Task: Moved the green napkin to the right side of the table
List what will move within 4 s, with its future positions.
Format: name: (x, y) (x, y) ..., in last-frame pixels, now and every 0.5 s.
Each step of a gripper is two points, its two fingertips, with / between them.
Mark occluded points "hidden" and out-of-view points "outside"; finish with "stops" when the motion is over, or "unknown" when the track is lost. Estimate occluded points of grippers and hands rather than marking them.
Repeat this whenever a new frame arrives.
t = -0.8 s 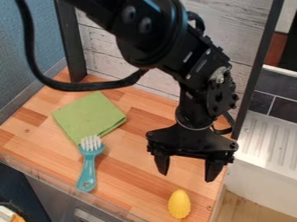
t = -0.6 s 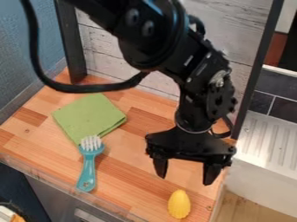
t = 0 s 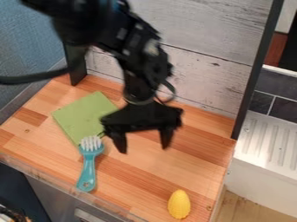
green napkin: (89, 118) (89, 118) (89, 118) (102, 118) (116, 117) (130, 117) (146, 127) (164, 141) (181, 154)
black robot gripper: (123, 153)/(165, 149) (88, 133)/(123, 122) (66, 120)/(96, 109) (81, 121)/(110, 111) (97, 123)/(125, 113) (112, 124)/(139, 115) (126, 131)/(155, 124) (140, 140)/(171, 134) (153, 149)/(188, 144)

